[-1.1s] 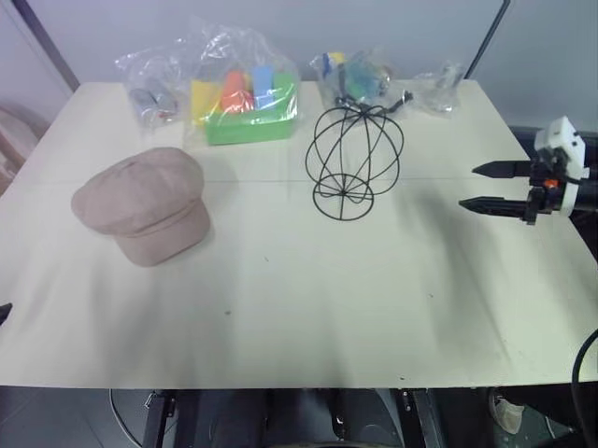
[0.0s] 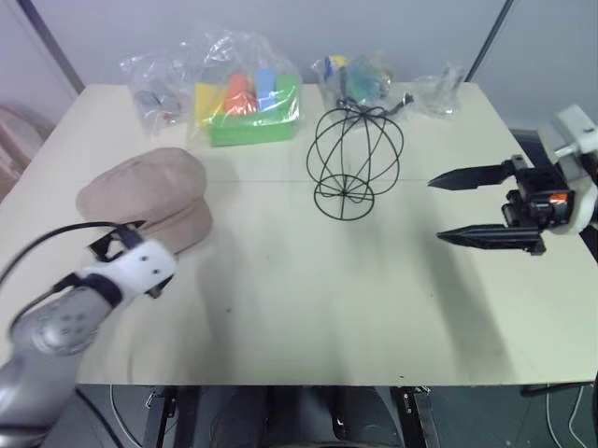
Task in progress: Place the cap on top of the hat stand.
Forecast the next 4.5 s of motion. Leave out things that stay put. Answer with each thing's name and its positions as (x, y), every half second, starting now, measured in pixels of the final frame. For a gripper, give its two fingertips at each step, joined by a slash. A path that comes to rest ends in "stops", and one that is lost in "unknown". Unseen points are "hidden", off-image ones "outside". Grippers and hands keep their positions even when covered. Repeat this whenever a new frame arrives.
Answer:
beige cap: (144, 203) (150, 199) (171, 160) (276, 48) (368, 157) (366, 157) (360, 158) (356, 157) (354, 153) (353, 152)
left gripper: (146, 221)/(154, 259) (175, 203)/(178, 238) (192, 175)/(195, 183) (271, 69)/(270, 78) (345, 177)/(343, 191) (312, 176)/(316, 218) (221, 192)/(243, 232) (218, 167)/(240, 206) (221, 164)/(242, 203) (221, 160)/(243, 199)
right gripper: (427, 185)/(436, 235) (403, 168)/(411, 232) (418, 153)/(416, 210) (476, 129)/(457, 178) (476, 155)/(451, 201) (437, 190)/(407, 235) (373, 189)/(352, 233) (328, 181)/(319, 212) (336, 182)/(338, 200) (350, 186)/(353, 208)

